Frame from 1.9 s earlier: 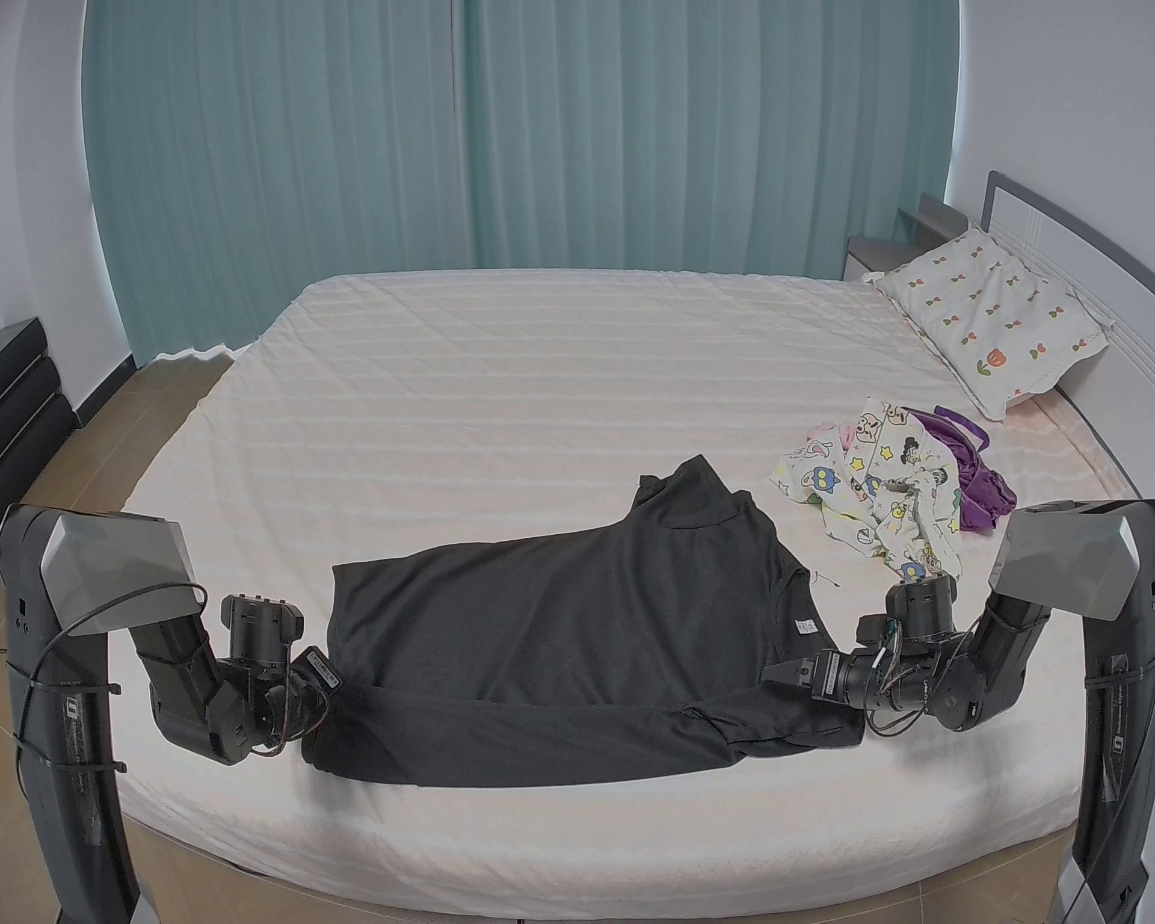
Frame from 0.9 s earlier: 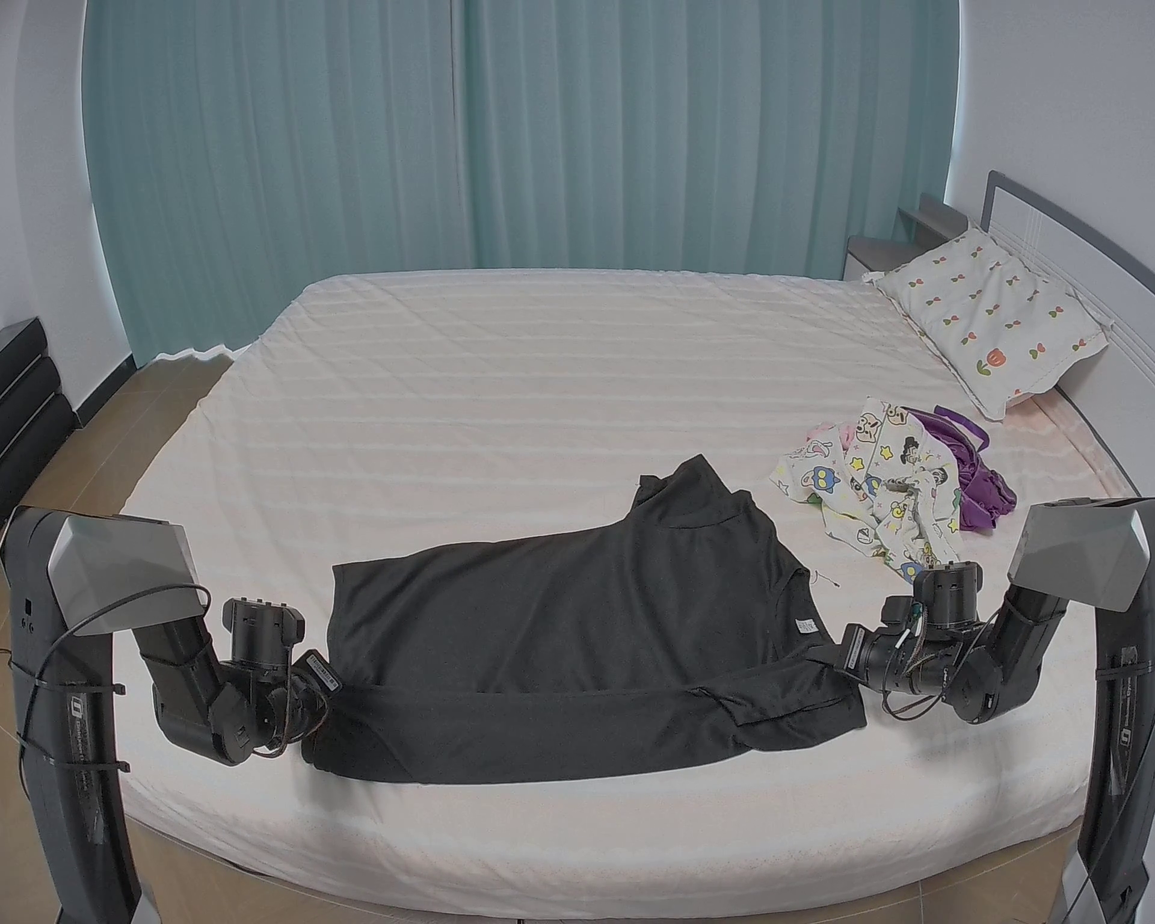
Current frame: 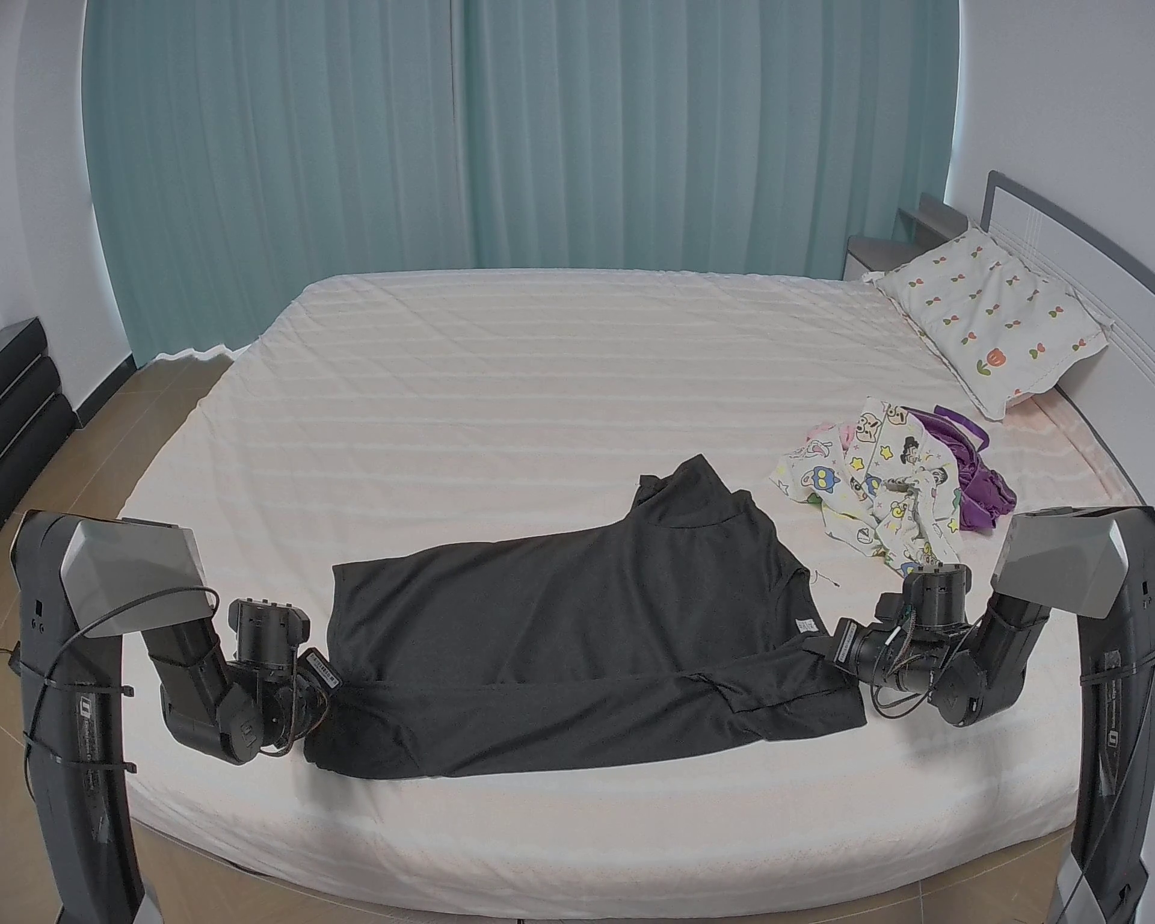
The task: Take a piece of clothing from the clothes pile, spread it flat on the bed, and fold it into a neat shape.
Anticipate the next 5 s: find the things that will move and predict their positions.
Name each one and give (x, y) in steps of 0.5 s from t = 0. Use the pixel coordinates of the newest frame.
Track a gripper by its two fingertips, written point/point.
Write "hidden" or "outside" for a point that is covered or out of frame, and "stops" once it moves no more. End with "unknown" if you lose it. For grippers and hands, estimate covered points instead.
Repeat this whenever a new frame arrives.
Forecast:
robot's left gripper: (305, 692)/(323, 676) (296, 695)/(333, 636) (293, 679)/(323, 614) (293, 681)/(326, 619) stops
robot's right gripper: (809, 640)/(814, 643) (799, 606)/(844, 636) (797, 589)/(840, 638) (755, 640)/(801, 695) (738, 654)/(787, 705) (748, 655)/(774, 681) (780, 660)/(783, 663) (794, 660)/(797, 663) (797, 663)/(808, 670) (781, 663)/(852, 699) (773, 627)/(836, 656)

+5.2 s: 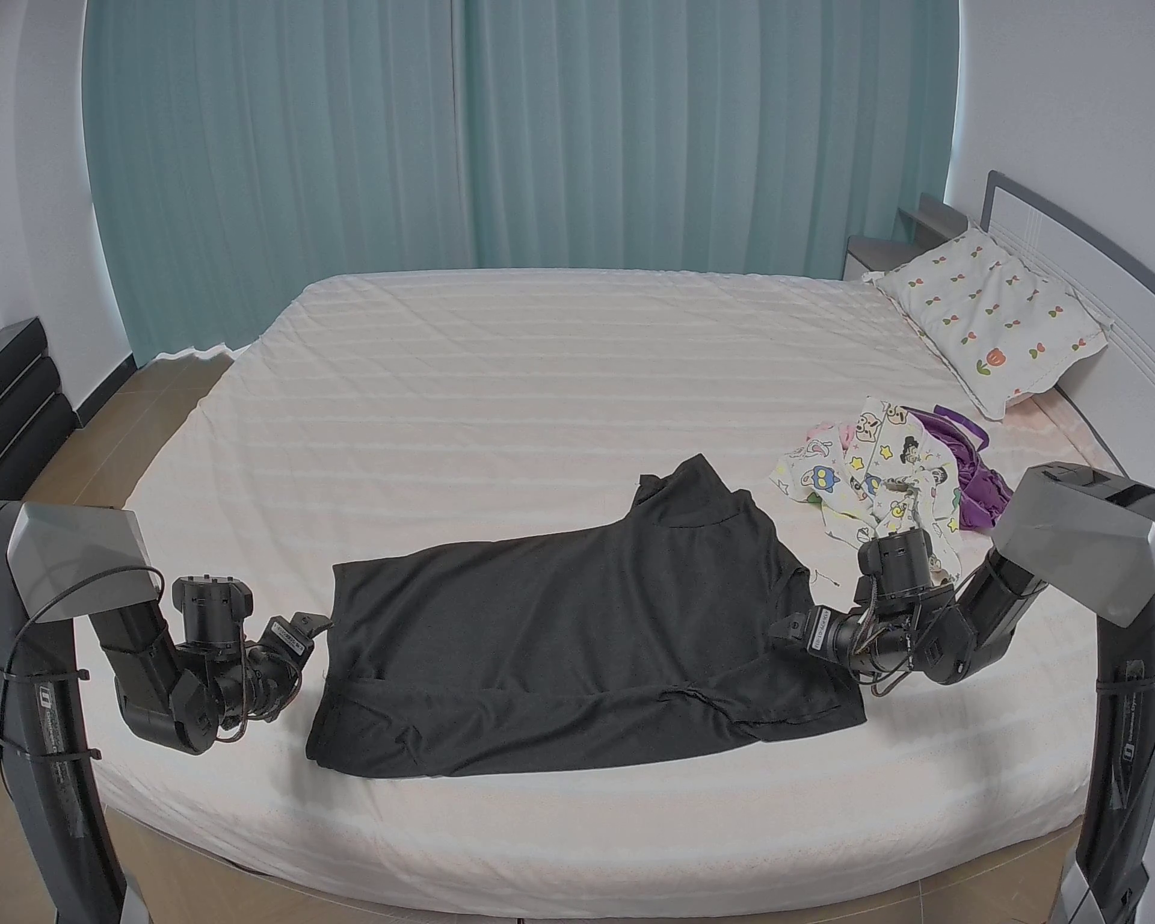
robot's right gripper: (774, 629)/(836, 652) (797, 641)/(808, 645) (807, 637)/(816, 642) (769, 628)/(826, 665) (715, 689)/(786, 714) (696, 694)/(769, 715) (737, 711)/(741, 712) (748, 727)/(752, 728) (703, 699)/(768, 717) (709, 699)/(749, 714) (741, 714)/(745, 715)

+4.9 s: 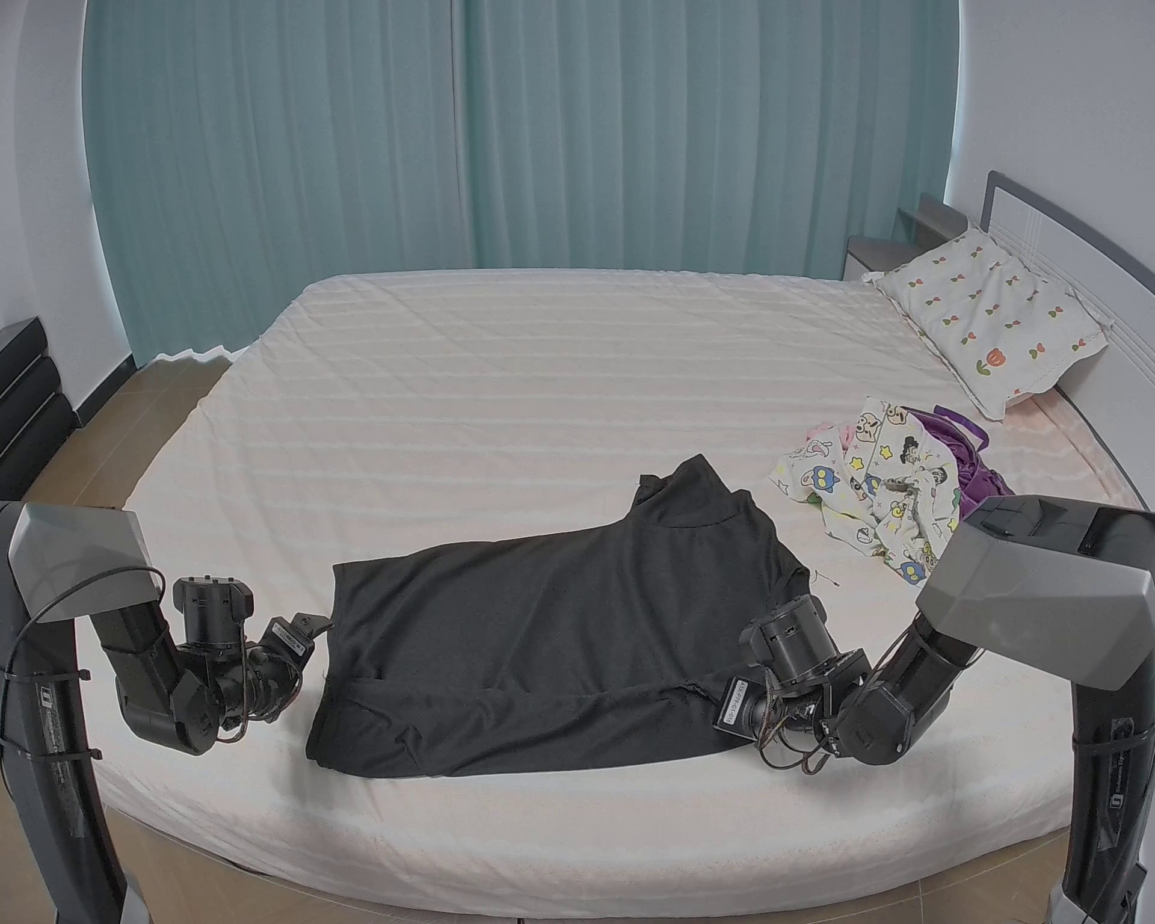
black T-shirt: (594, 641) (594, 641) (594, 641) (594, 641) (594, 641) (594, 641) (594, 641) (594, 666) (594, 680) (577, 683) (574, 684)
robot's left gripper: (293, 685)/(327, 624) (293, 685)/(327, 624) (293, 684)/(327, 623) (293, 685)/(327, 625) (293, 686)/(327, 625) (294, 685)/(327, 625) (292, 684)/(325, 623) (288, 679)/(320, 617) (288, 674)/(317, 610) (287, 662)/(316, 598) (277, 652)/(310, 592)
robot's right gripper: (737, 712)/(741, 713) (742, 728)/(755, 732) (724, 698)/(801, 720) (758, 629)/(824, 655) (775, 632)/(811, 646) (811, 640)/(814, 642) (794, 599)/(846, 640) (791, 571)/(830, 629) (790, 569)/(829, 627) (788, 573)/(828, 630) (785, 578)/(827, 633)

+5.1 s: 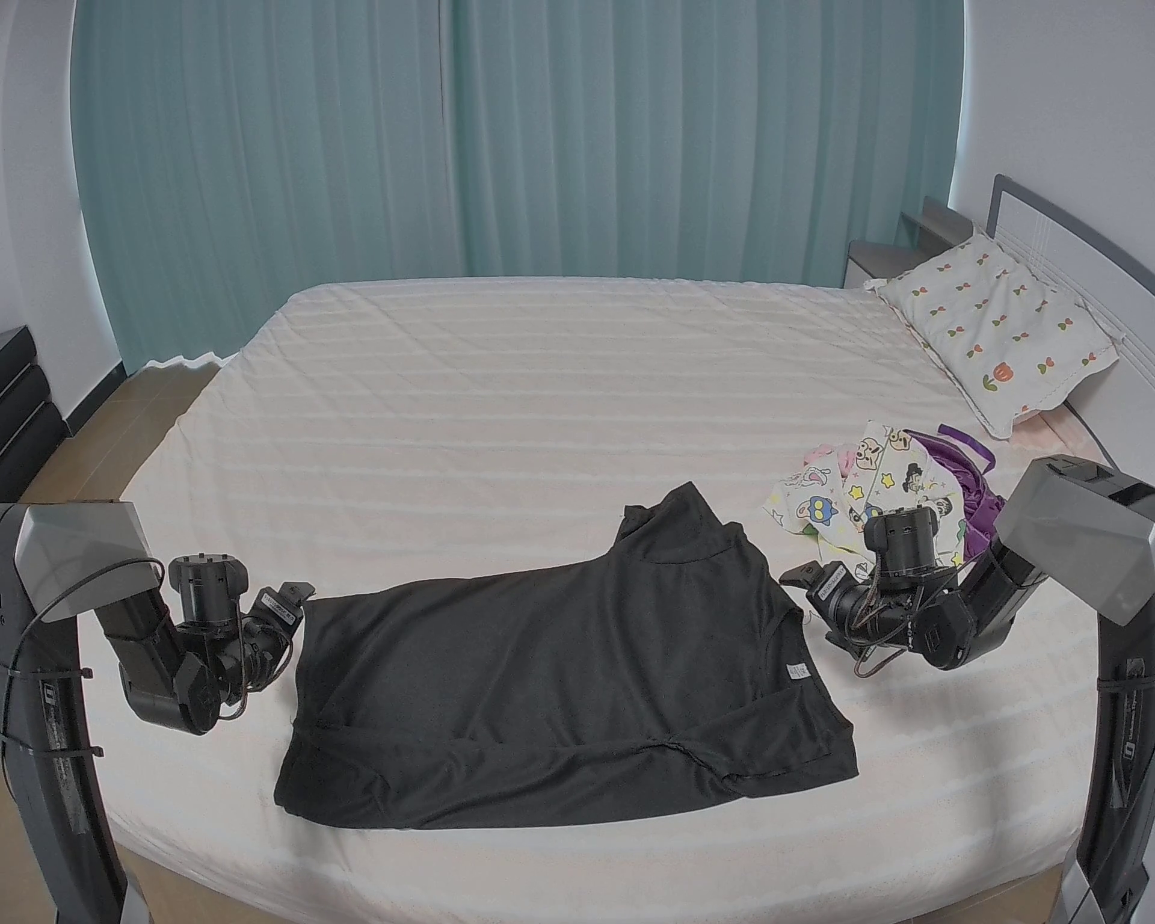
robot's left gripper: (278, 651)/(310, 591) (287, 614)/(335, 573) (298, 609)/(347, 575) (312, 593)/(315, 591) (308, 593)/(311, 590) (309, 593)/(312, 590) (306, 585)/(309, 582) (290, 569)/(292, 566) (285, 573)/(287, 569) (274, 561)/(277, 557) (269, 580)/(272, 576)
robot's right gripper: (785, 579)/(828, 633) (781, 586)/(825, 639) (778, 583)/(824, 634) (749, 519)/(807, 546) (715, 503)/(773, 521) (706, 533)/(758, 548) (741, 526)/(744, 528) (758, 520)/(762, 522) (770, 520)/(773, 521) (787, 519)/(790, 520) (791, 534)/(794, 535)

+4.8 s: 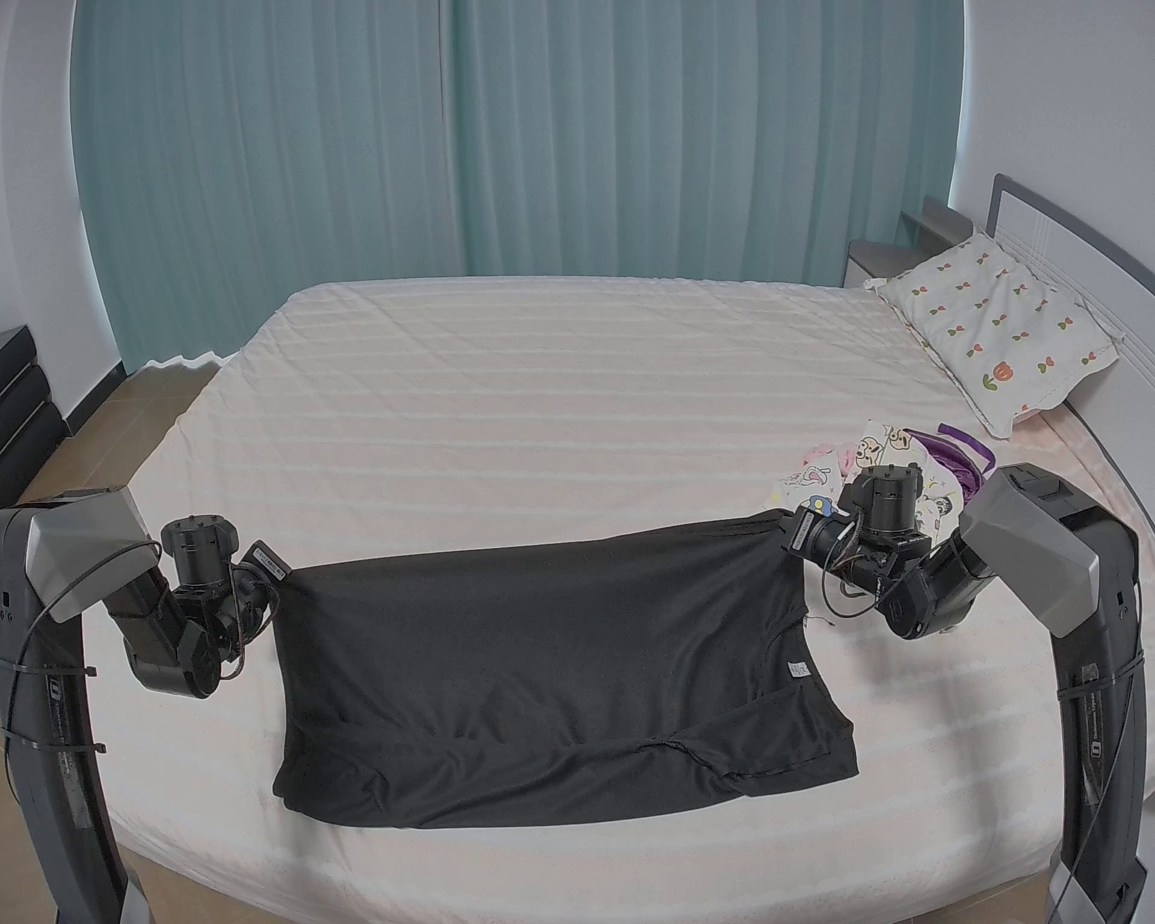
black T-shirt: (559, 673) (570, 700) (576, 719) (577, 720) (577, 720) (577, 720) (575, 723) (572, 726) (570, 729) (570, 729) (570, 716)
robot's left gripper: (269, 568)/(271, 565) (270, 618)/(273, 615) (280, 697)/(283, 694) (255, 731)/(305, 691) (265, 692)/(290, 627) (273, 697)/(297, 631) (275, 700)/(300, 635) (277, 704)/(302, 639) (277, 705)/(302, 640) (279, 708)/(305, 644) (281, 716)/(309, 652)
robot's right gripper: (791, 520)/(794, 521) (797, 565)/(800, 566) (805, 638)/(808, 638) (784, 633)/(842, 643) (747, 620)/(805, 633) (738, 620)/(795, 630) (777, 652)/(781, 652) (802, 686)/(805, 686) (811, 711)/(817, 711) (787, 671)/(841, 694) (798, 637)/(837, 686)

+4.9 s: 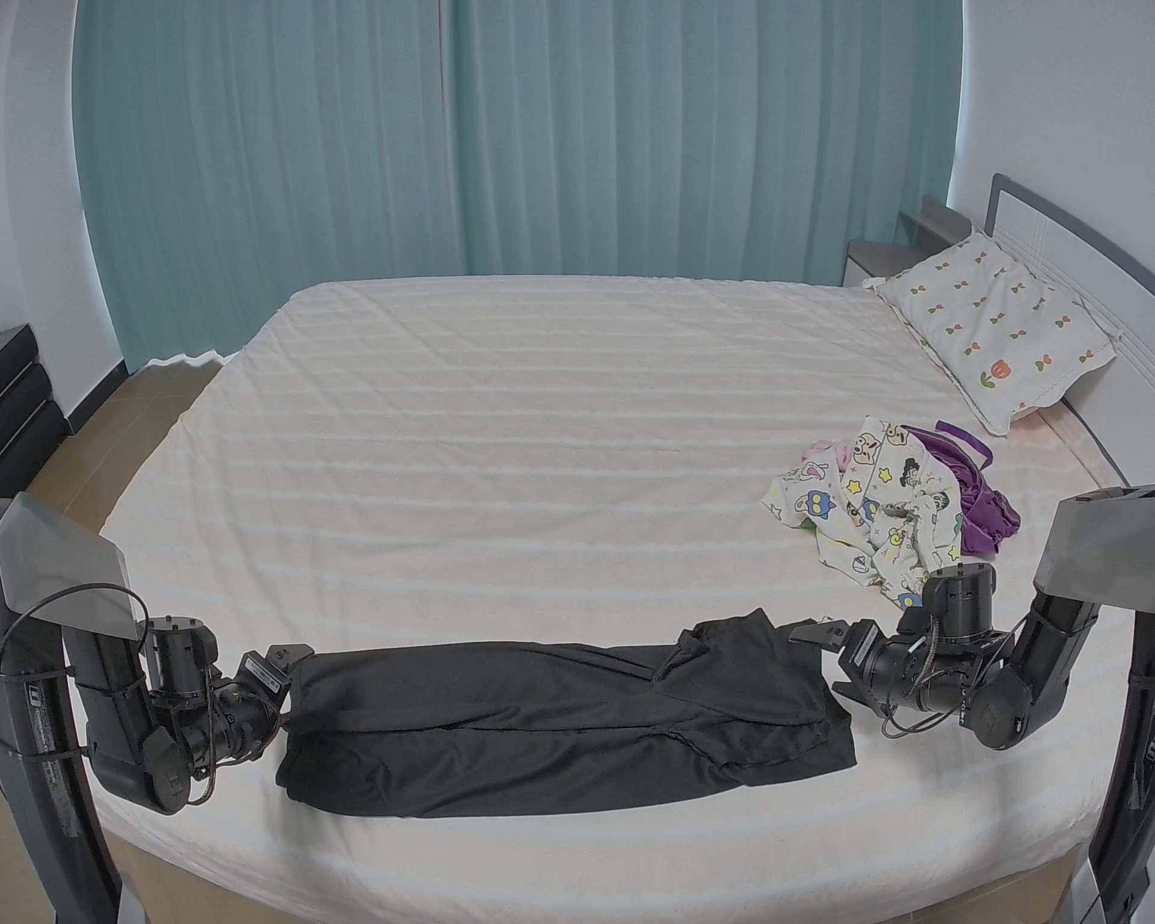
robot's left gripper: (281, 715)/(309, 651) (269, 684)/(302, 625) (281, 634)/(329, 592) (296, 653)/(330, 628) (297, 608)/(300, 605) (286, 621)/(317, 587) (280, 666)/(324, 626) (280, 700)/(333, 686) (308, 721)/(312, 720) (292, 726)/(295, 726) (283, 741)/(286, 741)
robot's right gripper: (795, 633)/(835, 683) (793, 648)/(831, 697) (789, 652)/(827, 699) stops

